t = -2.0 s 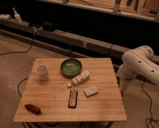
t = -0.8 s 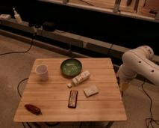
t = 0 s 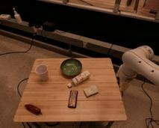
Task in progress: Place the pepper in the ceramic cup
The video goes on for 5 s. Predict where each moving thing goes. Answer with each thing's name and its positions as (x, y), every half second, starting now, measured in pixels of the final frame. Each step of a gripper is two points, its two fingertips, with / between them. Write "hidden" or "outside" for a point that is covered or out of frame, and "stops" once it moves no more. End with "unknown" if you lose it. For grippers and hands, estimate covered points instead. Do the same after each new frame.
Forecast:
robot's right gripper: (122, 91)/(118, 76) (122, 91)/(118, 76) (107, 93)/(102, 79) (88, 107)/(78, 94) (87, 108)/(77, 95) (77, 102)/(69, 89) (66, 96)/(60, 82) (66, 96)/(60, 82) (48, 98)/(47, 82) (41, 106)/(41, 90) (41, 106)/(41, 91)

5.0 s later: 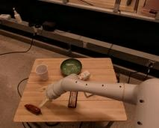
dark red pepper: (33, 110) (33, 110) (33, 110) (33, 109) (31, 109) (30, 108) (30, 108) (30, 108) (30, 108) (29, 107) (30, 104)
robot's right gripper: (41, 106)/(41, 91) (46, 105)/(47, 91) (44, 109)/(45, 94) (43, 111)/(42, 97) (39, 113)/(38, 98) (36, 114)/(35, 99) (40, 113)/(41, 99) (36, 117)/(36, 102) (31, 116)/(32, 101) (31, 116)/(32, 101) (35, 107)/(35, 103)

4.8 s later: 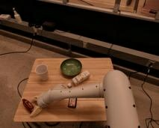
dark red pepper: (28, 106) (33, 102) (41, 99) (48, 98) (53, 98) (58, 92) (60, 88) (59, 78) (60, 69) (52, 66) (49, 67)
robot's right gripper: (33, 111)/(34, 102) (39, 103)/(39, 102) (48, 100)/(48, 99) (57, 97)/(57, 96) (60, 100)/(60, 99) (65, 95)/(66, 94) (67, 91)/(67, 90) (65, 82)/(65, 80) (67, 72)/(68, 71) (59, 69)/(59, 68) (55, 70)/(55, 69)

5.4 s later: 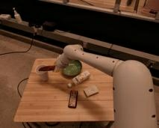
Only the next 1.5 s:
dark red pepper: (47, 68) (47, 67) (45, 65) (44, 68)
robot's right gripper: (55, 71)/(55, 70) (55, 70)/(55, 68) (54, 72)/(52, 62) (51, 71)/(48, 57)

